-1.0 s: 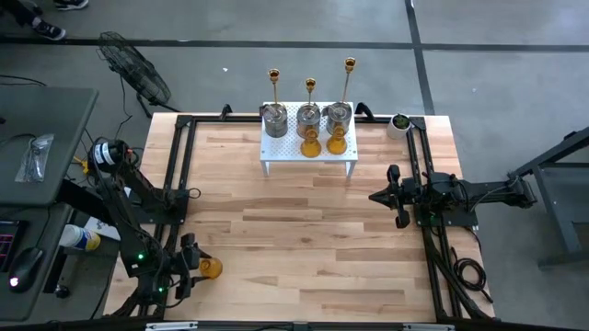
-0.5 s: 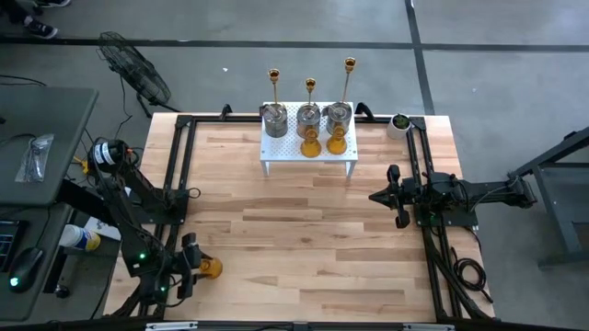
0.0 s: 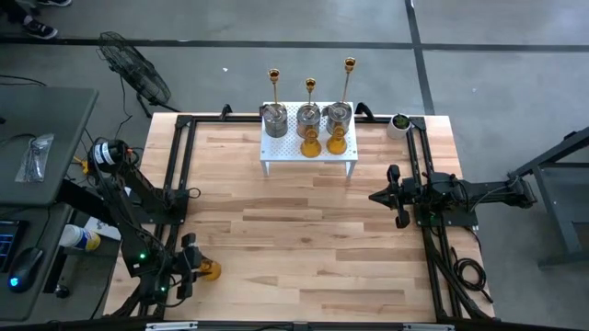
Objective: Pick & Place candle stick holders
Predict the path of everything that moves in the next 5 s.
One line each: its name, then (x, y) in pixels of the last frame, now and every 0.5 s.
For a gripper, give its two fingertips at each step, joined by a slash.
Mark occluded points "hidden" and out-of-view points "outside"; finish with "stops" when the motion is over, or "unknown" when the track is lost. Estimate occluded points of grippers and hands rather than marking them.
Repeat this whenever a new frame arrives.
amber glass candle holder: (208, 268) (211, 266) (224, 255) (251, 227) (270, 188) (282, 158) (286, 148) (290, 142) stops
robot's left gripper: (212, 264)/(212, 273) (216, 260)/(216, 269) (228, 248)/(230, 256) (253, 222)/(257, 230) (270, 177)/(276, 183) (280, 145)/(286, 151) (284, 133)/(290, 138) stops

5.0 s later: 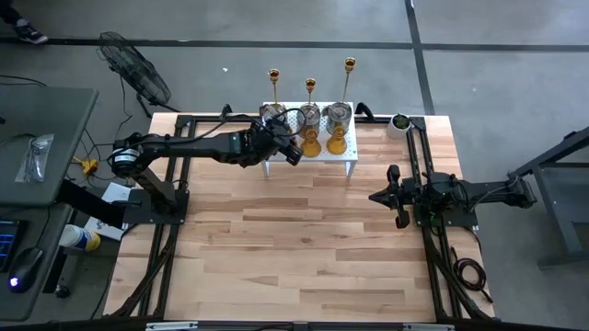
robot's left gripper: (284, 129)/(294, 136) (283, 129)/(295, 139) (278, 129)/(290, 140) (278, 132)/(289, 143) (279, 134)/(289, 147) (277, 156)/(280, 170) (253, 162)/(255, 173) (239, 176)/(239, 176) (238, 182)/(238, 182) (236, 187)/(236, 187) (232, 193)/(232, 193)

